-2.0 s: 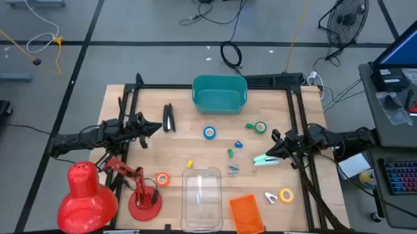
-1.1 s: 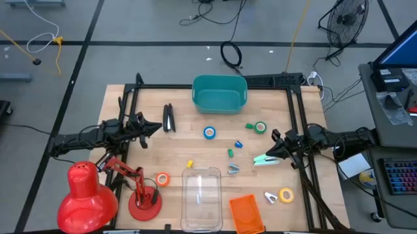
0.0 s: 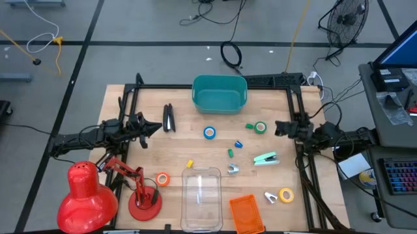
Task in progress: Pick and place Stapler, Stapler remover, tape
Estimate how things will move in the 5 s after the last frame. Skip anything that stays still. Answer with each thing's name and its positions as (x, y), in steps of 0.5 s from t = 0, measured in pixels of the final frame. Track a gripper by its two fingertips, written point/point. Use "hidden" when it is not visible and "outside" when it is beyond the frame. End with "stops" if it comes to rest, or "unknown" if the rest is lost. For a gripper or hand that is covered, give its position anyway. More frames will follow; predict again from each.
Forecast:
robot's left gripper: (163, 125)/(163, 126) (159, 115)/(159, 116) (139, 96)/(139, 96) (154, 111)/(154, 111) (163, 106)/(163, 106) (164, 107)/(164, 107) (161, 110)/(161, 110) (158, 118)/(166, 119) (165, 118)/(173, 119) (166, 115)/(172, 117) (172, 114)/(173, 115)
robot's right gripper: (272, 124)/(272, 124) (274, 114)/(274, 114) (276, 110)/(276, 110) (279, 108)/(279, 108) (272, 105)/(272, 105) (236, 115)/(236, 115) (220, 126)/(222, 122) (215, 131)/(219, 125) stops

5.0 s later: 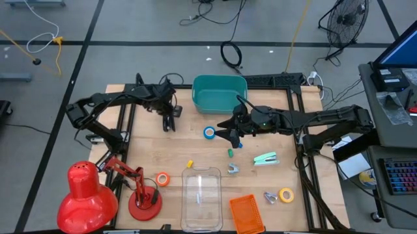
black stapler: (169, 118) (169, 118) (170, 118) (179, 116) (180, 116) stops
robot's left gripper: (172, 114)/(173, 115) (171, 115)/(171, 115) (173, 116)/(173, 116) (178, 115)/(178, 115) (177, 107)/(177, 107) (178, 119)/(178, 128) (175, 112)/(180, 124) (182, 117)/(180, 127) (183, 113)/(182, 123) (186, 103)/(187, 113) (184, 103)/(185, 113)

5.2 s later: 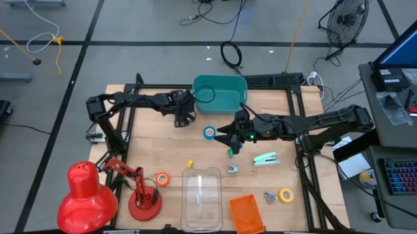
robot's left gripper: (183, 107)/(184, 116) (179, 111)/(180, 112) (184, 113)/(184, 113) (180, 114)/(180, 114) (185, 122)/(185, 122) (185, 117)/(185, 117) (182, 113)/(182, 113) (185, 117)/(185, 117) (183, 115)/(183, 115) (178, 117)/(178, 117) (177, 113)/(177, 113)
robot's right gripper: (214, 137)/(217, 131) (214, 137)/(217, 130) (214, 139)/(217, 132) (214, 142)/(217, 135) (215, 147)/(218, 141) (215, 148)/(218, 142) (215, 146)/(218, 140) stops

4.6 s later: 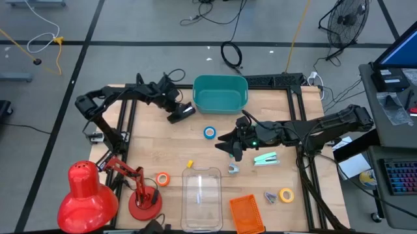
black stapler: (181, 114) (180, 110) (179, 106) (177, 109) (177, 109) (174, 108) (172, 106) (172, 100) (180, 91) (212, 85) (216, 93)
robot's left gripper: (178, 116)/(178, 116) (177, 113)/(177, 113) (179, 107)/(179, 107) (175, 109)/(175, 109) (162, 113)/(171, 122) (165, 111)/(173, 121) (167, 105)/(175, 113) (167, 110)/(170, 113) (177, 95)/(180, 97) (210, 88)/(213, 92) (211, 95)/(212, 100)
robot's right gripper: (215, 145)/(218, 139) (215, 144)/(218, 138) (215, 145)/(218, 139) (215, 143)/(217, 137) (215, 142)/(218, 136) (215, 144)/(217, 138) (215, 144)/(217, 138) (215, 144)/(218, 139) (215, 147)/(218, 141) (221, 157)/(219, 150) (244, 166)/(241, 157)

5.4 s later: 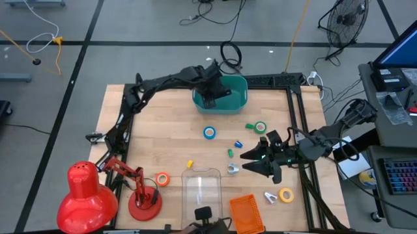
robot's left gripper: (211, 93)/(212, 98) (211, 94)/(212, 99) (211, 94)/(212, 98) (212, 96)/(213, 101) (210, 95)/(212, 100) (213, 97)/(213, 97) (226, 100)/(226, 100) (216, 122)/(216, 122) (208, 134)/(208, 134) (184, 138)/(184, 138) (171, 152)/(172, 154)
robot's right gripper: (242, 166)/(240, 158) (240, 161)/(239, 153) (240, 161)/(239, 153) (240, 159)/(239, 151) (240, 159)/(239, 151) (240, 159)/(239, 151) (240, 159)/(239, 151) (240, 153)/(240, 146) (247, 147)/(247, 139) (252, 146)/(254, 138) (252, 146)/(254, 138)

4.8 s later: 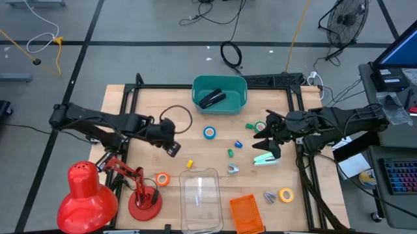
orange tape roll: (162, 179) (162, 179) (162, 179) (162, 179) hidden hidden hidden (202, 135) (217, 141) (220, 142) (223, 143)
robot's left gripper: (175, 144)/(175, 145) (164, 159)/(168, 165) (156, 163)/(161, 170) (155, 171)/(160, 177) (156, 169)/(160, 175) (156, 173)/(157, 175) (177, 144)/(178, 144) (204, 133)/(205, 134) (224, 139)/(225, 139) (225, 138)/(225, 139) (224, 140)/(225, 143)
robot's right gripper: (252, 146)/(254, 138) (250, 147)/(251, 138) (245, 154)/(246, 147) (246, 152)/(246, 145) (246, 152)/(246, 145) (245, 151)/(245, 144) (243, 150)/(242, 143) (228, 154)/(224, 148) (227, 148)/(223, 143) (226, 148)/(224, 145) (226, 147)/(225, 146)

